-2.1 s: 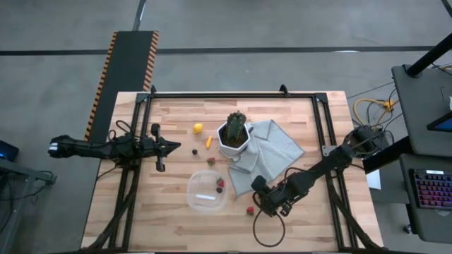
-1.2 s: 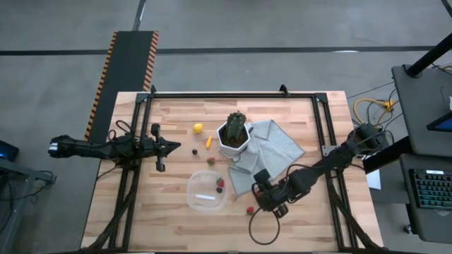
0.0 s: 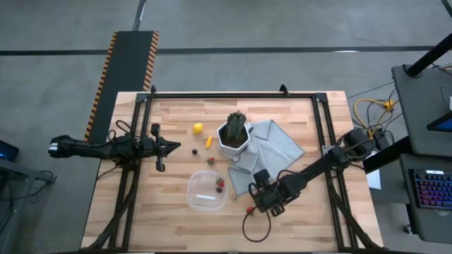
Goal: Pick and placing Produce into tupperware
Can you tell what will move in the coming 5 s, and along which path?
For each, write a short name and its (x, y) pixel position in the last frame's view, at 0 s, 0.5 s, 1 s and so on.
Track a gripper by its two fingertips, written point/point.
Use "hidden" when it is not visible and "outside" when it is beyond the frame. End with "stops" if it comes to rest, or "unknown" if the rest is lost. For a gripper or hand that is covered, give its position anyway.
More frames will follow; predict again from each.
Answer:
red strawberry: hidden hidden hidden hidden hidden (220, 188) hidden (205, 181) stops
robot's right gripper: (262, 198)/(258, 188) (262, 197)/(259, 189) (261, 195)/(259, 190) (253, 194)/(251, 189) (232, 190)/(230, 186) (219, 190)/(216, 186) (217, 193)/(213, 185) (228, 188)/(225, 180) (256, 189)/(253, 181) (265, 200)/(263, 194) (267, 205)/(266, 198)

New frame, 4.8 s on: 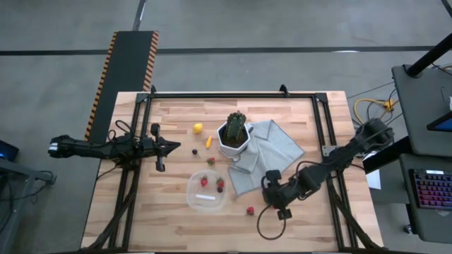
robot's right gripper: (267, 202)/(265, 195) (267, 207)/(265, 201) (268, 207)/(266, 201) (267, 205)/(267, 203) (267, 203)/(267, 203) (260, 198)/(260, 198) (235, 188)/(235, 188) (214, 186)/(214, 186) (206, 184)/(206, 184) stops

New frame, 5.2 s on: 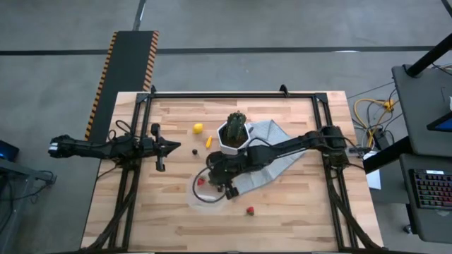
robot's right gripper: (211, 184)/(211, 182) (241, 204)/(239, 202) (251, 212)/(248, 210) (250, 218)/(247, 215) (251, 217)/(248, 215) (251, 217)/(248, 214) (250, 216)/(248, 214) (249, 214)/(249, 214) (239, 206)/(239, 206) (220, 188)/(220, 188) (212, 182)/(212, 182)

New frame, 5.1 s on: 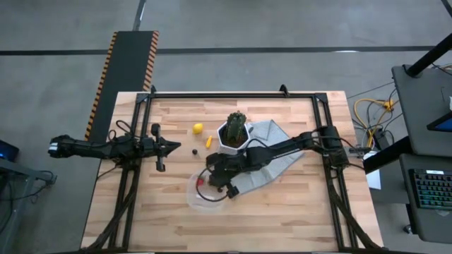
robot's left gripper: (180, 144)/(180, 144) (180, 144)/(180, 144) (180, 144)/(180, 144) (181, 145)/(181, 145) (181, 146)/(181, 146) (180, 144)/(180, 144) (178, 138)/(178, 138) (175, 118)/(179, 124) (178, 105)/(185, 111) (189, 109)/(195, 114) (192, 118)/(198, 123)
robot's right gripper: (210, 183)/(210, 183) (205, 187)/(205, 187) (205, 187)/(204, 186) (215, 174)/(213, 171) (266, 165)/(265, 162) (281, 170)/(279, 167) (276, 152)/(276, 149) (277, 147)/(278, 144) (276, 141)/(276, 138) stops

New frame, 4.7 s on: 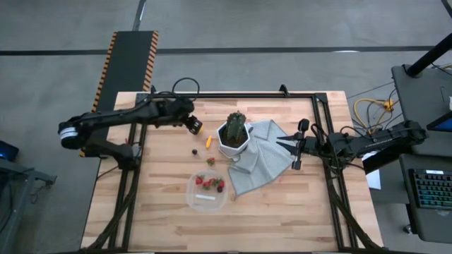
yellow lemon: (198, 128) (198, 128) (198, 128) (198, 128) (198, 128) (198, 128) (199, 128) (199, 128) (198, 127) (198, 136) (201, 158)
robot's left gripper: (189, 114)/(195, 118) (192, 120)/(200, 126) (193, 122)/(202, 130) (194, 125)/(203, 133) (193, 125)/(202, 132) (195, 124)/(204, 132) (197, 127)/(203, 132) (197, 127)/(202, 131) (195, 124)/(200, 128) (197, 132)/(201, 137) (200, 156)/(203, 163)

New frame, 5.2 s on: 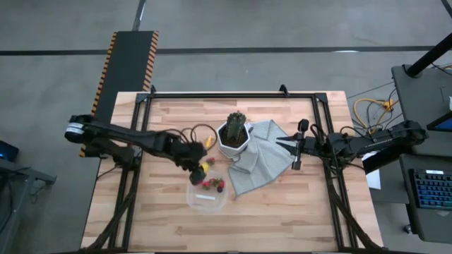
yellow lemon: (203, 168) (201, 185) (201, 188) (200, 189) (200, 189) (199, 190) (197, 192) (196, 195) stops
robot's left gripper: (202, 167)/(205, 174) (200, 184)/(203, 191) (199, 188)/(202, 195) (199, 187)/(203, 196) (200, 187)/(204, 195) (204, 169)/(205, 179) (198, 148)/(197, 157) (198, 143)/(195, 152) (198, 146)/(194, 155) stops

